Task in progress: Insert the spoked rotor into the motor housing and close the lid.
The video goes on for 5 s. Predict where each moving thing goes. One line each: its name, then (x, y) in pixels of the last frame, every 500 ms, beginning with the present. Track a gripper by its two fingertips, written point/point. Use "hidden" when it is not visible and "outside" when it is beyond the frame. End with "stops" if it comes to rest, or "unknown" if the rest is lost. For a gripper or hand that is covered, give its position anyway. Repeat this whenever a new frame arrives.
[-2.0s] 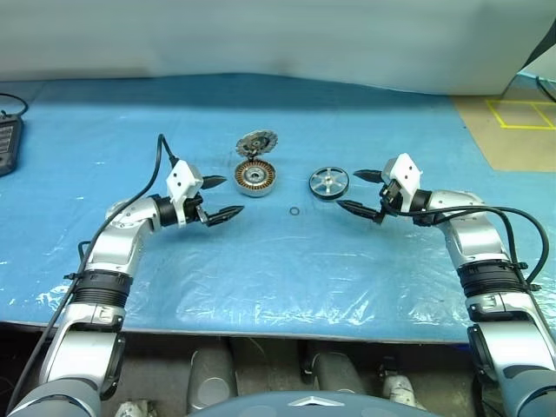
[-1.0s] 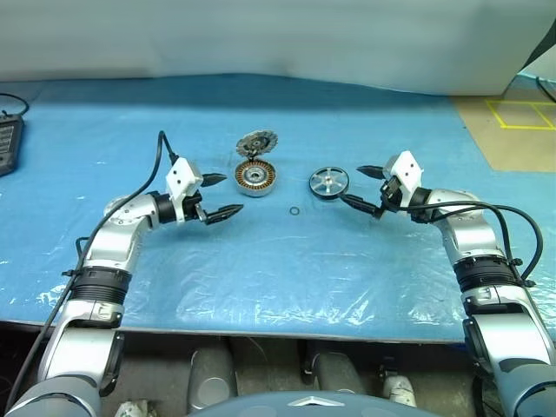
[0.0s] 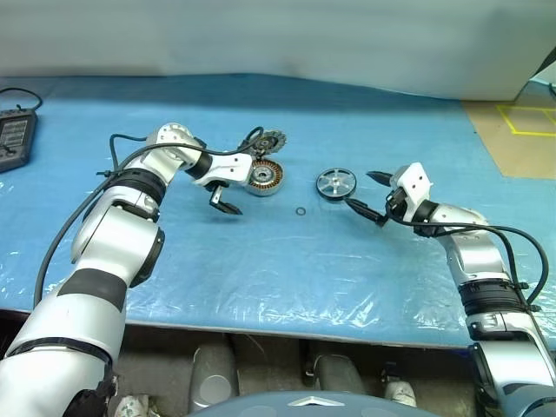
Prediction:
motor housing with copper coils: (263, 177) (263, 177) (263, 177) (263, 177) (264, 179) (265, 186) (267, 194) (269, 221) stops
round metal motor lid: (266, 142) (266, 142) (266, 142) (266, 142) (267, 145) (272, 152) (277, 161) (289, 192) stops
left gripper: (253, 181)/(243, 214) (262, 177)/(249, 207) (267, 178)/(248, 207) (270, 176)/(252, 203) (269, 180)/(253, 208) (266, 188)/(256, 207) (267, 194)/(256, 211) (267, 220)/(255, 239) (270, 239)/(254, 262) (250, 213)/(242, 242) (231, 192)/(232, 226)
right gripper: (366, 173)/(344, 200) (375, 167)/(352, 193) (380, 157)/(358, 186) (378, 160)/(356, 188) (378, 161)/(355, 191) (380, 158)/(357, 187) (381, 153)/(358, 182) (366, 146)/(344, 172) (364, 143)/(342, 172) (360, 154)/(340, 183) (356, 166)/(337, 196)

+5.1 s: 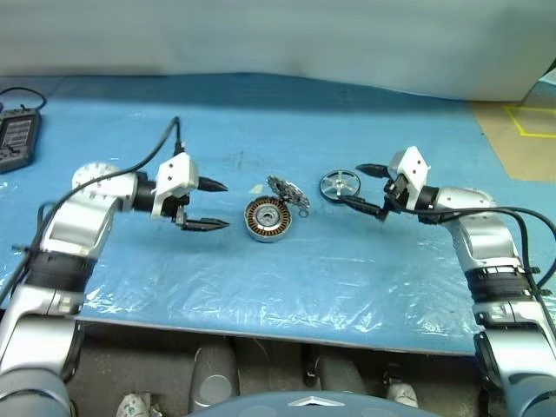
motor housing with copper coils: (268, 220) (265, 218) (262, 219) (263, 219) (265, 219) (265, 219) (264, 219) (270, 219) (277, 228) (279, 242) (274, 244)
round metal motor lid: (288, 191) (285, 190) (282, 190) (281, 188) (281, 187) (281, 186) (280, 186) (287, 188) (295, 195) (295, 208) (288, 210)
left gripper: (228, 189)/(230, 224) (226, 207)/(239, 237) (233, 216)/(244, 247) (231, 218)/(243, 247) (228, 219)/(241, 248) (226, 220)/(240, 248) (226, 220)/(240, 248) (221, 218)/(236, 245) (216, 217)/(232, 244) stops
right gripper: (355, 168)/(336, 198) (323, 221)/(328, 264) (275, 217)/(284, 260) (266, 214)/(276, 255) (263, 211)/(274, 250) (261, 212)/(275, 249) (262, 215)/(276, 248) (269, 217)/(278, 243) (278, 228)/(286, 250) (278, 241)/(289, 267) (271, 239)/(287, 275)

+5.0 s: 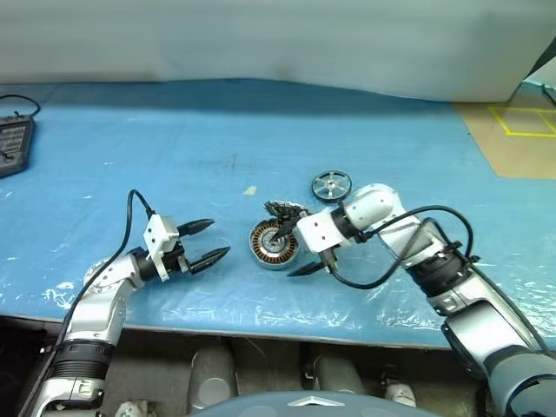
small black ring washer: hidden hidden hidden hidden hidden hidden (317, 226) (310, 249) (282, 246) (272, 241) (272, 241)
left gripper: (215, 221)/(230, 247) (219, 219)/(234, 246) (226, 219)/(239, 248) (231, 221)/(243, 250) (230, 220)/(243, 249) (232, 219)/(244, 248) (234, 218)/(247, 247) (237, 222)/(250, 252) (240, 228)/(251, 258) (241, 234)/(252, 265) (238, 235)/(249, 266)
right gripper: (270, 241)/(287, 275) (293, 225)/(304, 263) (324, 216)/(318, 244) (320, 201)/(308, 225) (303, 201)/(292, 226) (298, 205)/(294, 219) (318, 221)/(316, 231) (308, 243)/(309, 255) (280, 239)/(282, 252) (270, 234)/(271, 246) (268, 233)/(270, 246)

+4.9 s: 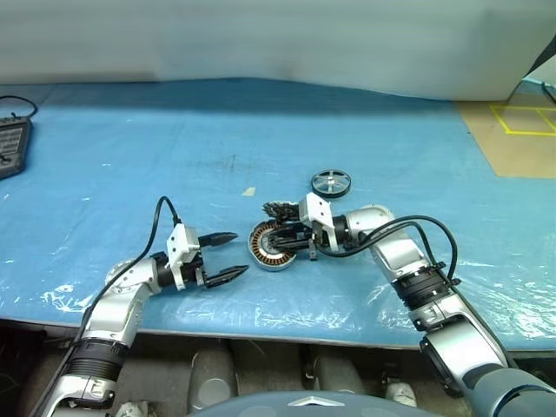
spoked rotor: (331, 184) (331, 184) (331, 184) (331, 184) (331, 184) (330, 184) (330, 184) (332, 186) (332, 187) (351, 220) (324, 240)
right gripper: (268, 234)/(270, 245) (268, 232)/(268, 250) (266, 239)/(268, 243) (268, 238)/(269, 242) (269, 242)/(271, 245) (311, 221)/(310, 228) (347, 181)/(343, 194) (342, 185)/(338, 196) (341, 189)/(338, 195) (361, 223)/(359, 228) (333, 241)/(334, 247)

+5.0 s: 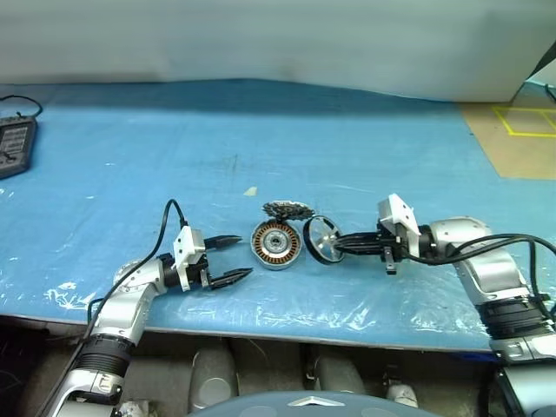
round metal motor lid: (288, 210) (287, 211) (288, 208) (288, 208) (288, 210) (288, 210) (286, 210) (285, 210) (284, 223) (275, 241) (278, 241)
spoked rotor: (324, 240) (301, 238) (280, 229) (277, 231) (280, 237) (275, 242) (274, 242) (273, 242) (275, 242) hidden hidden
right gripper: (333, 241)/(334, 247) (310, 239)/(310, 245) (291, 229)/(291, 235) (288, 231)/(288, 237) (290, 236)/(290, 242) (288, 234)/(289, 246) (299, 212)/(299, 221) (309, 191)/(310, 196) (289, 206)/(289, 209) (270, 243)/(271, 247) (270, 221)/(269, 226)

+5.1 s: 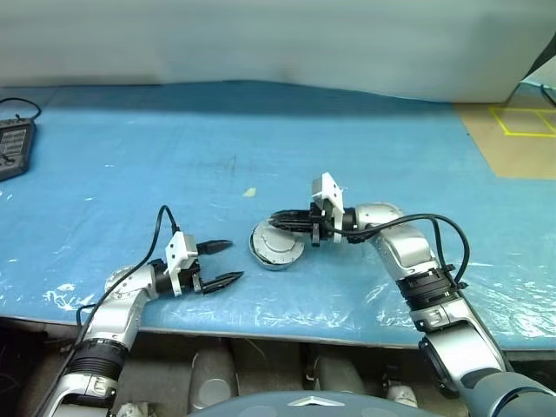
left gripper: (234, 242)/(244, 273) (234, 241)/(245, 271) (236, 239)/(247, 269) (237, 234)/(249, 263) (235, 229)/(247, 254) (234, 224)/(245, 245) (240, 226)/(246, 235) (249, 230)/(251, 233) (253, 240)/(255, 243) stops
right gripper: (270, 216)/(268, 222) (274, 216)/(269, 247) (273, 222)/(269, 252) (270, 222)/(267, 251) (268, 222)/(265, 252) (267, 222)/(263, 253) (266, 222)/(262, 253) (266, 222)/(263, 253) (268, 222)/(264, 253) (284, 213)/(276, 243) (303, 203)/(290, 226)

